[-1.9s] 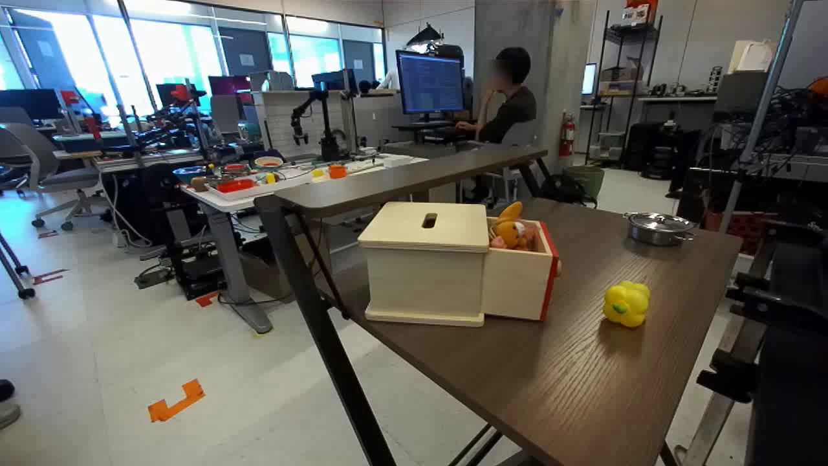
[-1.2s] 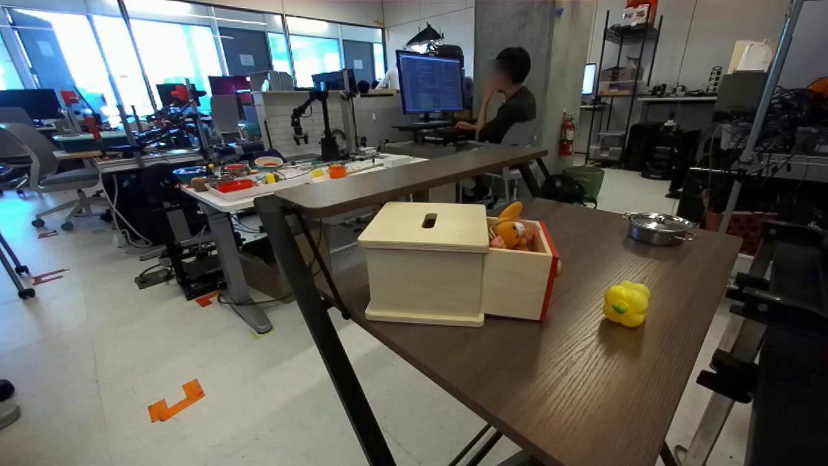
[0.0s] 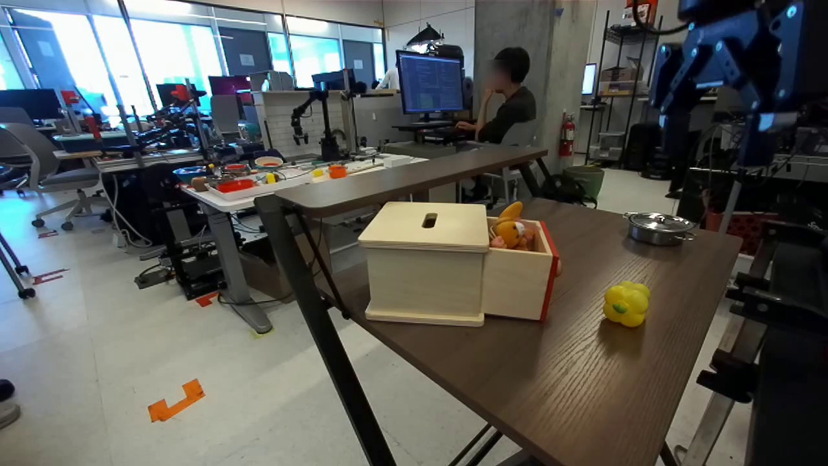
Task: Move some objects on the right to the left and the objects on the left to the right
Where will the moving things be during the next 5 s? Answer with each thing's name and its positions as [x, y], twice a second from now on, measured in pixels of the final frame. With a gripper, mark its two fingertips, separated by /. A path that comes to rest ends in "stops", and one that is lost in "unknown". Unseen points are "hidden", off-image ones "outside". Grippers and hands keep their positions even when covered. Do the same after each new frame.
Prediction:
yellow toy bell pepper: [626, 304] [626, 304] [626, 304] [626, 304] [626, 304] [628, 306] [629, 305] [625, 292] [622, 242] [604, 211] [585, 213]
gripper: [674, 154]/[750, 165] [682, 188]/[759, 205] [654, 206]/[714, 235] [627, 246]/[677, 283] [630, 273]/[678, 315] [615, 276]/[656, 320] [617, 296]/[639, 322] [615, 291]/[635, 316] [610, 236]/[624, 251] [600, 204]/[607, 213] [573, 211]/[575, 219]

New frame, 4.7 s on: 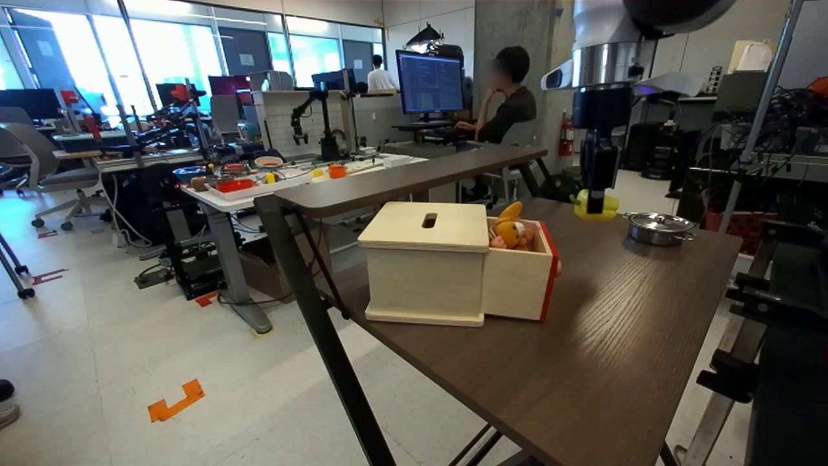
yellow toy bell pepper: [596, 206] [580, 217] [563, 227] [556, 231] stops
gripper: [589, 204]/[595, 212] [568, 217]/[569, 225] [555, 227]/[552, 236] [560, 218]/[552, 232] [589, 190]/[585, 202] [660, 187]/[662, 199] [689, 210]/[689, 224] [672, 210]/[659, 223] [675, 211]/[659, 223] [671, 219]/[664, 224] [670, 220]/[667, 223]

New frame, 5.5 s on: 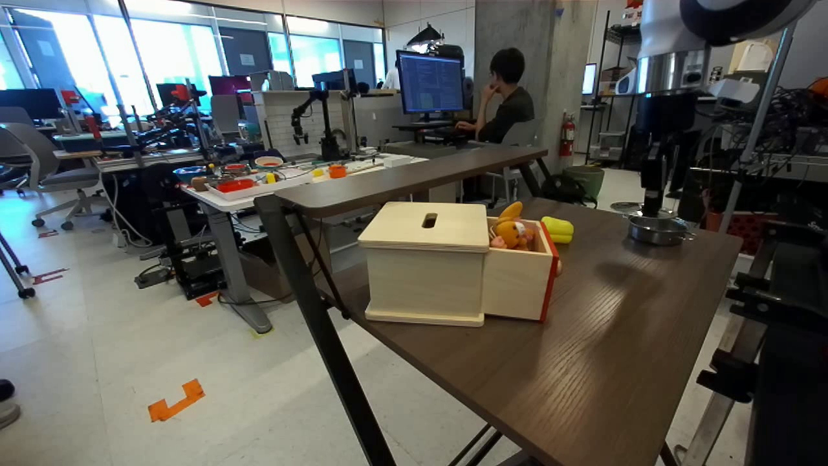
steel pot lid: [642, 210] [626, 230] [646, 269] [642, 280] [633, 275] stops
gripper: [653, 208]/[651, 210] [634, 225]/[634, 229] [653, 263]/[655, 268] [655, 277]/[657, 282] [641, 270]/[643, 278] [628, 243]/[633, 263] [596, 149]/[601, 164] [550, 133]/[563, 149] [530, 179]/[540, 201] [509, 205]/[513, 228] [501, 205]/[502, 227]

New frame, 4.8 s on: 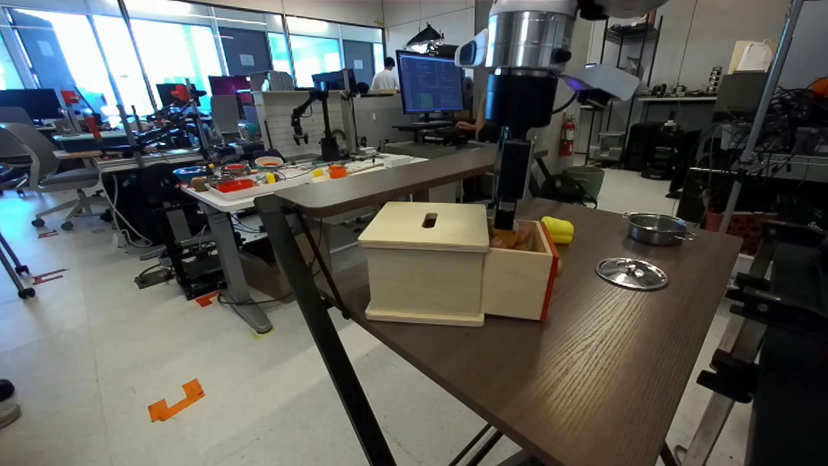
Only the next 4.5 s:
orange plush toy: [511, 234] [511, 237] [511, 237] [512, 234] [530, 199] [552, 183] [574, 203] [574, 221] stops
gripper: [501, 205]/[503, 227] [503, 213]/[503, 232] [502, 220]/[502, 226] [502, 222]/[502, 224] [511, 192]/[510, 194] [552, 161]/[552, 162] [571, 193]/[571, 194] [574, 208]/[573, 209] [581, 212]/[574, 218] [577, 170]/[565, 179]

